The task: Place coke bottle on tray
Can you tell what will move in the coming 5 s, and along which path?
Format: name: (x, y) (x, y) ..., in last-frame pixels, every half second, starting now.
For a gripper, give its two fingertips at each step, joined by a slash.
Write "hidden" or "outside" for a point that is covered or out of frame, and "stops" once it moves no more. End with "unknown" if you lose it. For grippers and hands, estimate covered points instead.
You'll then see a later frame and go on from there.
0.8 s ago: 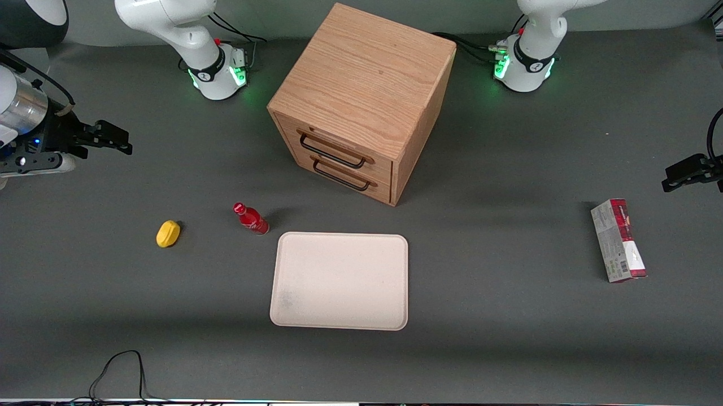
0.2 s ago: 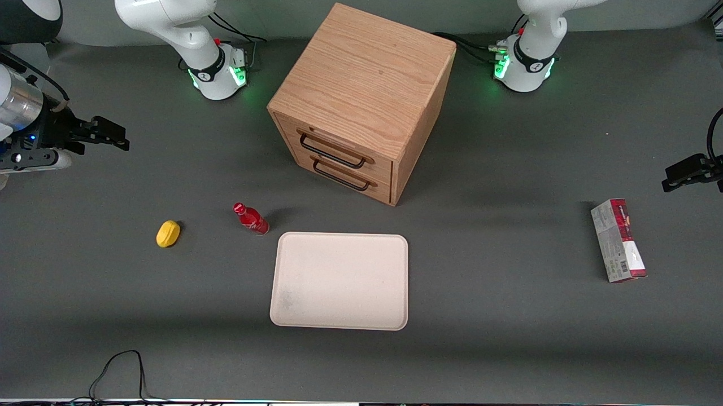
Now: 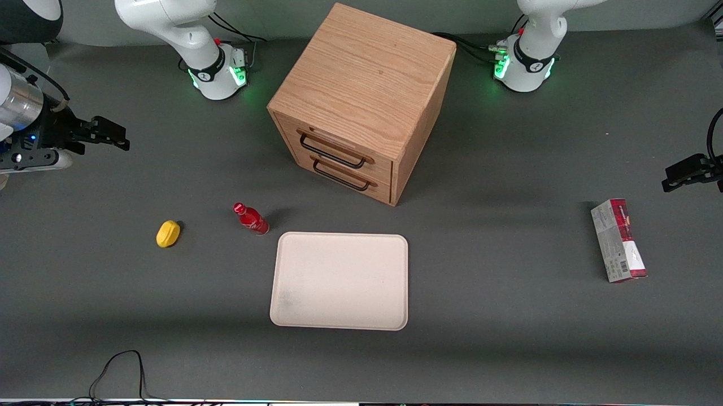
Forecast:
gripper: (86, 151)/(127, 147) (85, 151)/(127, 147) (116, 180)/(158, 177) (185, 205)/(226, 208) (197, 205)/(236, 208) (219, 211)/(253, 212) (225, 210)/(257, 211) (226, 210)/(256, 211) (237, 211)/(247, 212) (235, 210)/(246, 211) (207, 199)/(220, 200)

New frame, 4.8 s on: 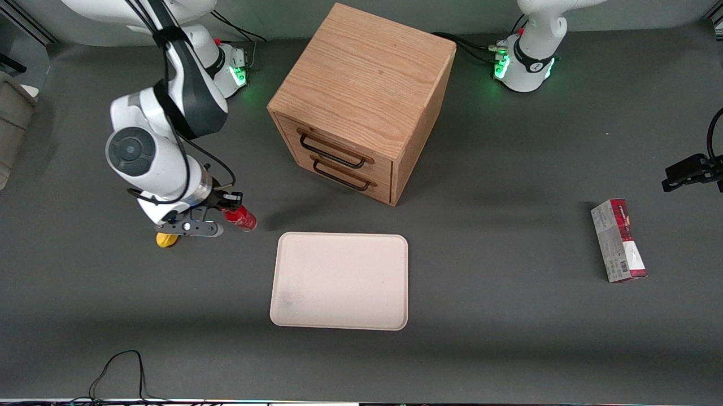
red coke bottle: (239, 217) (242, 235) (244, 253) (250, 270) (267, 281) (276, 289) stops
gripper: (222, 207)/(234, 207) (177, 179)/(191, 181) (189, 213)/(203, 214) (234, 267)/(246, 270) (254, 276)/(265, 280) (260, 282)/(271, 286) (264, 282)/(274, 287) (265, 282)/(275, 287) (261, 282)/(280, 291) (254, 280)/(284, 294) (252, 281)/(283, 295)

